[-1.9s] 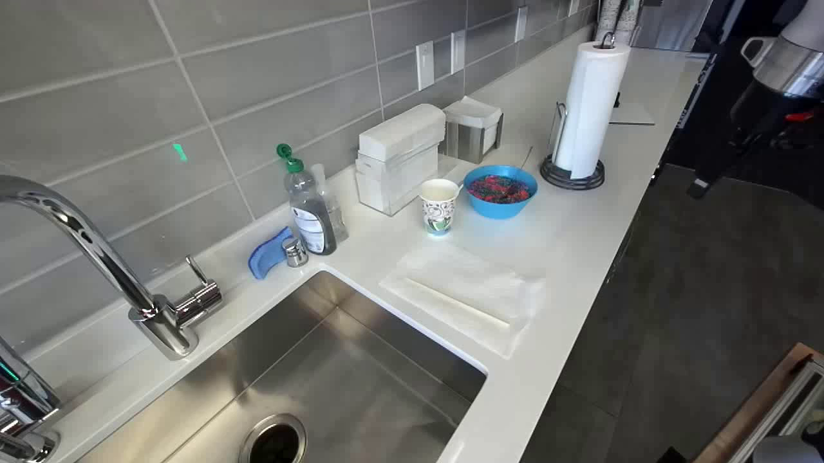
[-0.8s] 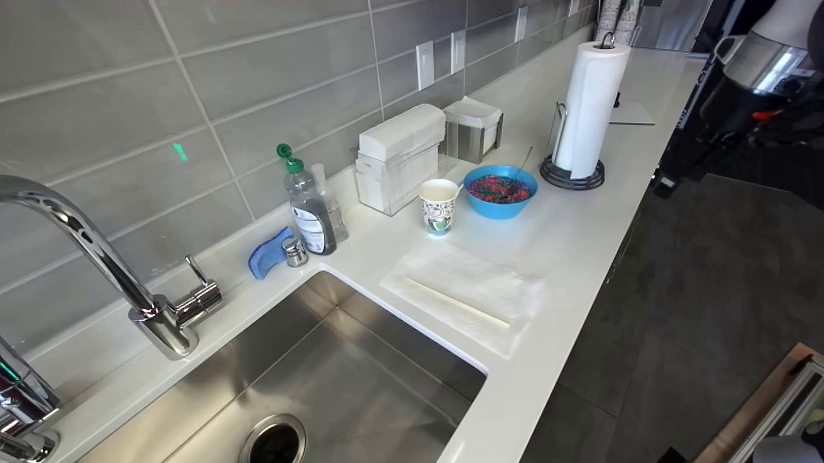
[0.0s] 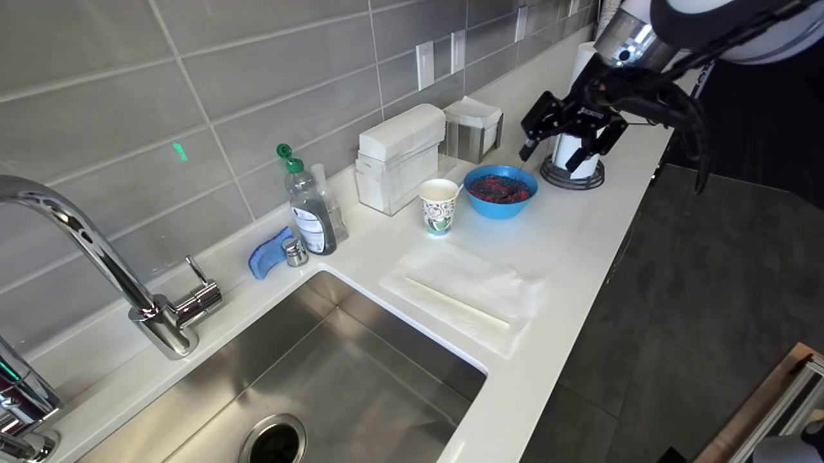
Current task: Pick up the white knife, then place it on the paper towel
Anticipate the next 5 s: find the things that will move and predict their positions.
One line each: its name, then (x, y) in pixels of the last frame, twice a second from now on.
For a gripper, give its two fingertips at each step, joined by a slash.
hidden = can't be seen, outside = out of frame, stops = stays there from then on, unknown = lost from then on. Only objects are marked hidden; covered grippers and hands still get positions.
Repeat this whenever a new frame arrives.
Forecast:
white plastic knife: (447, 207) (447, 207) (447, 207) (447, 207) (447, 207) (447, 207) (447, 207) (446, 207) (445, 207) (443, 199) (449, 180)
gripper: (567, 169)/(525, 159) (523, 183)/(481, 166) (521, 181)/(479, 164) (508, 180)/(467, 163) (489, 184)/(455, 169) (469, 185)/(458, 180) (466, 190)/(455, 186) (458, 190)/(457, 189) (457, 189)/(455, 188) (455, 180)/(453, 179) (461, 161)/(460, 160)

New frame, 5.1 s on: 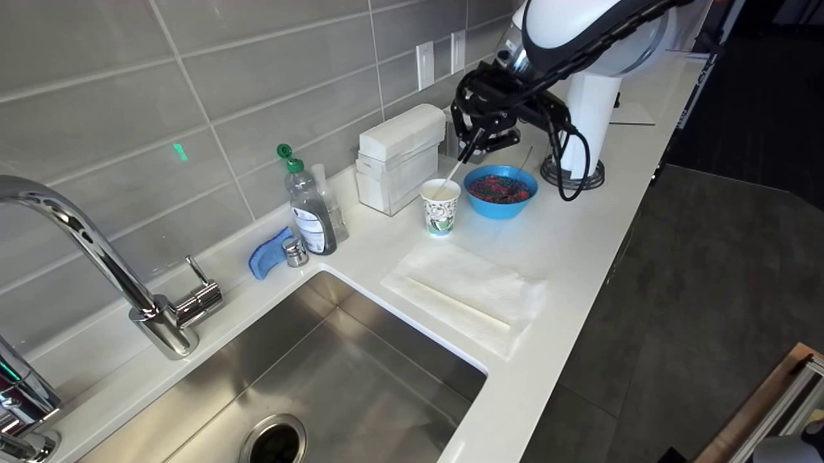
white plastic knife: (449, 177) (449, 165) (449, 152) (453, 162) (457, 172) (460, 183) (467, 234) (465, 237) (465, 249) stops
gripper: (464, 159)/(462, 158) (480, 142)/(479, 141) (476, 144)/(474, 142) (484, 163)/(483, 161) (480, 162)/(479, 160) (489, 183)/(489, 181) (497, 235)/(496, 233) (493, 237)/(492, 235) (493, 249)/(492, 247) (493, 258)/(493, 256) (483, 257)/(482, 256)

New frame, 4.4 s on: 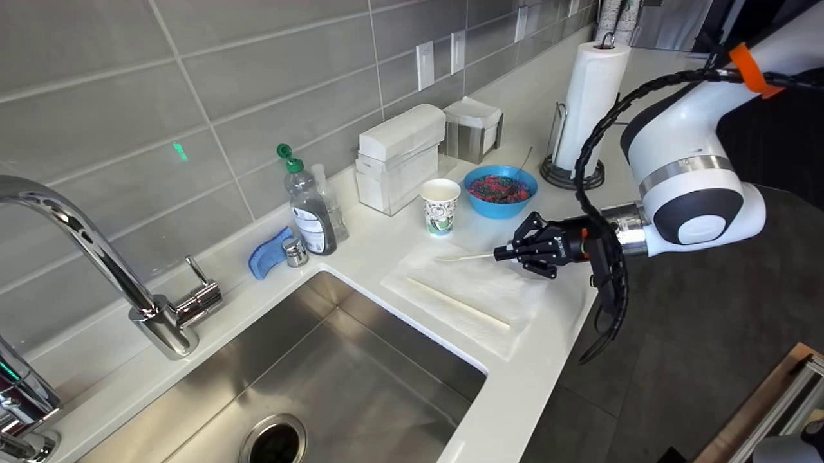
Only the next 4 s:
gripper: (494, 257)/(493, 255) (485, 255)/(484, 253) (485, 254)/(484, 253) (488, 254)/(487, 252) (489, 260)/(488, 258) (491, 270)/(485, 254) (493, 274)/(484, 253) (505, 280)/(488, 246) (525, 297)/(493, 274)

